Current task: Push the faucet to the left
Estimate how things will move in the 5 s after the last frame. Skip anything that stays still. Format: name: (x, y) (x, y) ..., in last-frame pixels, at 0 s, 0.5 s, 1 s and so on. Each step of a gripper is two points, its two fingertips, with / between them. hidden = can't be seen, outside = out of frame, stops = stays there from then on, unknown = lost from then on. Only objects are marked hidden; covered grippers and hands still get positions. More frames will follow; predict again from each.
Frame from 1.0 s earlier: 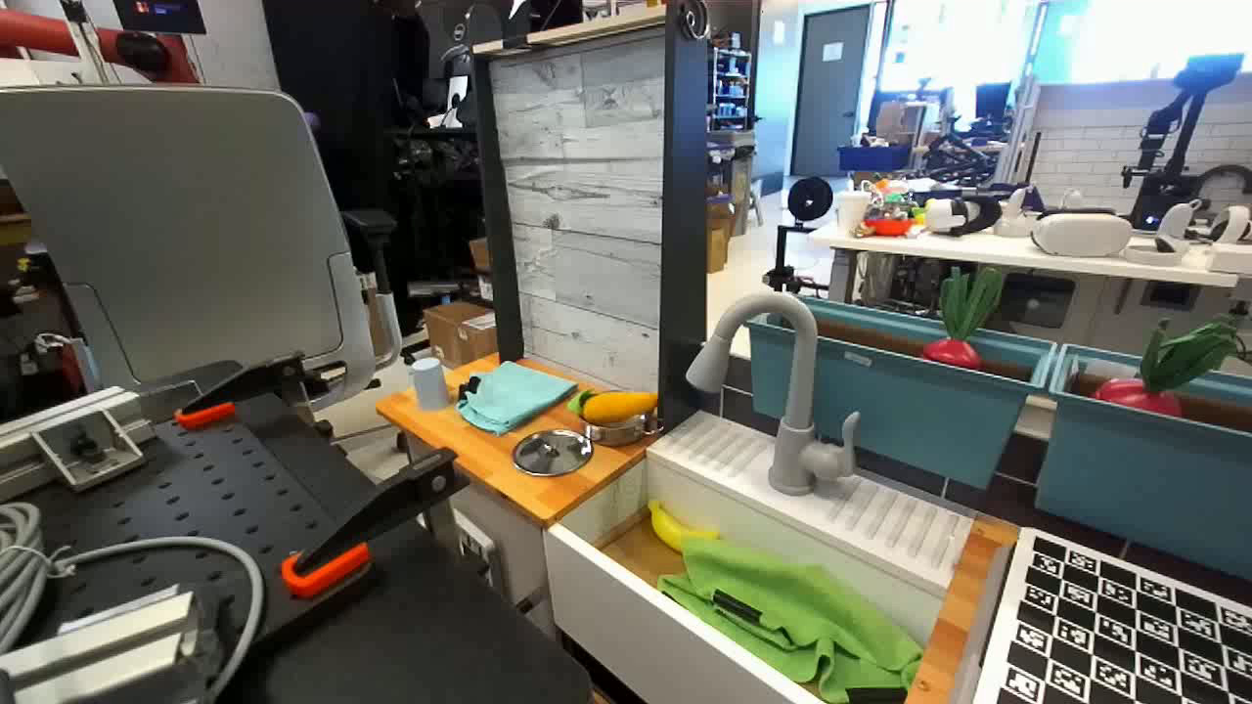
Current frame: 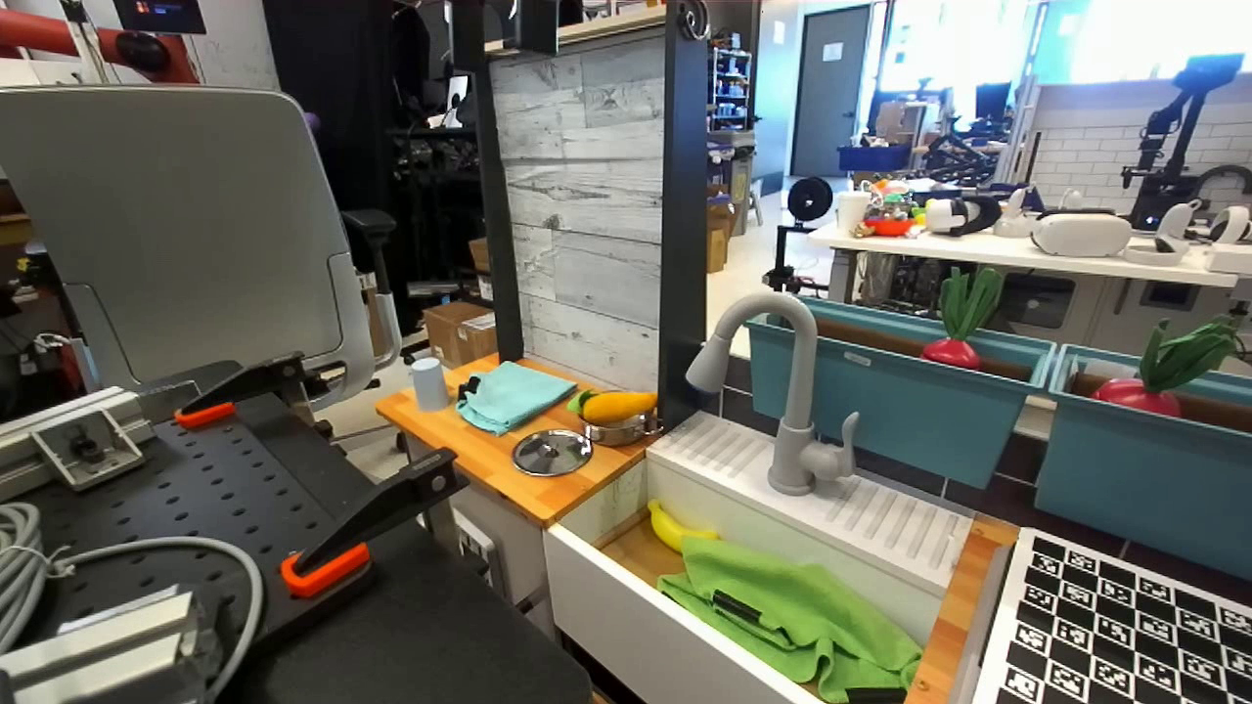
gripper: (534, 47)/(471, 67) (635, 172)/(595, 156) (690, 289)/(665, 260) (723, 336)/(703, 304) (737, 346)/(728, 329) (737, 344)/(732, 335) (738, 341)/(732, 332) (734, 341)/(722, 318) (731, 335)/(715, 297) stops

